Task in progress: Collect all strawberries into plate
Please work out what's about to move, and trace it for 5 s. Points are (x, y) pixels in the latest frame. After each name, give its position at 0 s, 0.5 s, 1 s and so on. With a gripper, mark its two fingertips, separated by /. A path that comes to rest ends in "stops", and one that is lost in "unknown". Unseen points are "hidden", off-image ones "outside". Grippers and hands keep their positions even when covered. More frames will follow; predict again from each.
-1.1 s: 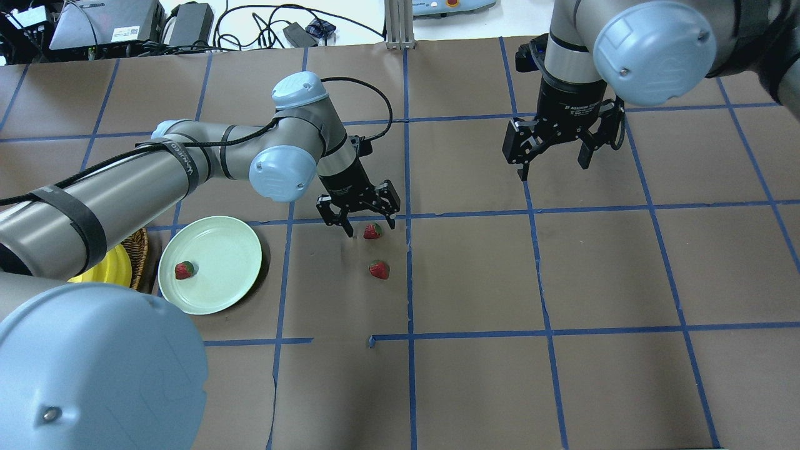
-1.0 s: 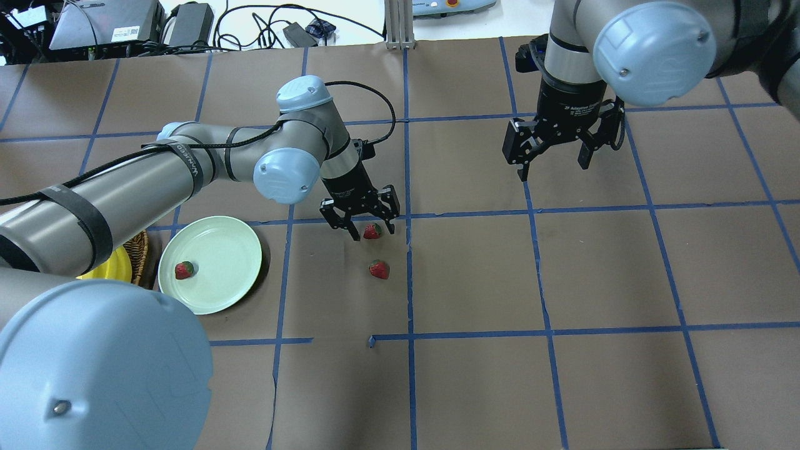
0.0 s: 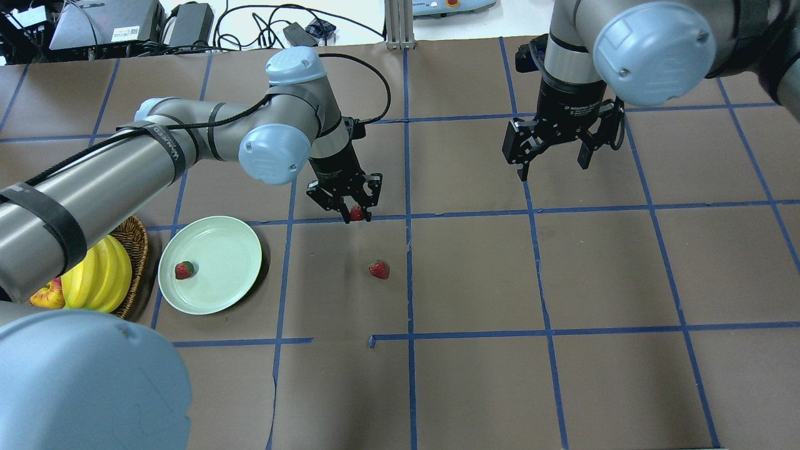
red strawberry: (358, 214) (278, 211) (213, 237) (199, 258) stops
red strawberry: (379, 269) (379, 269) (379, 269) (379, 269) (379, 269) (379, 269) (379, 269) (379, 268) (380, 267) (322, 258) (264, 249)
robot's left gripper: (349, 221)/(367, 219) (268, 215)/(285, 217) (197, 244)/(213, 250) (182, 245)/(224, 257) (248, 231)/(292, 233) (325, 255)/(370, 245) (352, 271)/(394, 257) (361, 277)/(396, 265) (372, 275)/(388, 270) (344, 255)/(360, 253) (266, 248)/(282, 249)

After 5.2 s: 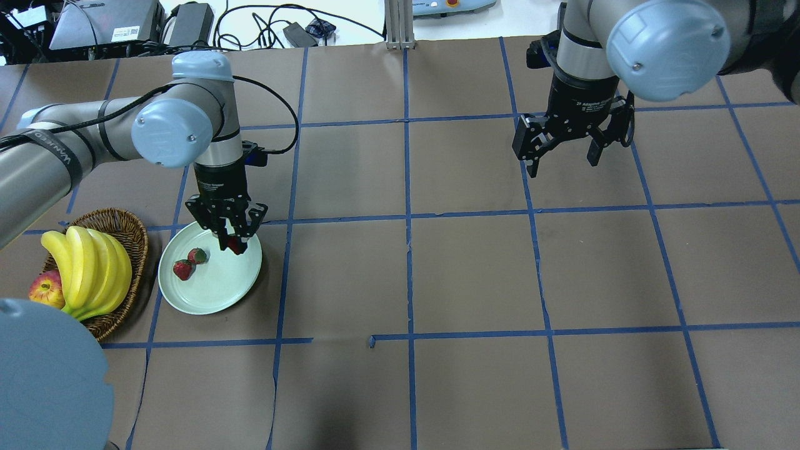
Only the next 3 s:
red strawberry: (235, 245) (210, 261) (215, 270) stops
robot's left gripper: (226, 249)/(241, 252) (195, 264)/(213, 267) (179, 219)/(226, 226) (184, 162)/(239, 162) (194, 143)/(253, 140) (215, 155)/(275, 152) (196, 170)/(260, 172)
robot's right gripper: (533, 174)/(589, 163) (533, 174)/(589, 163) (533, 171)/(589, 161) (534, 159)/(592, 150) (538, 142)/(599, 132) stops

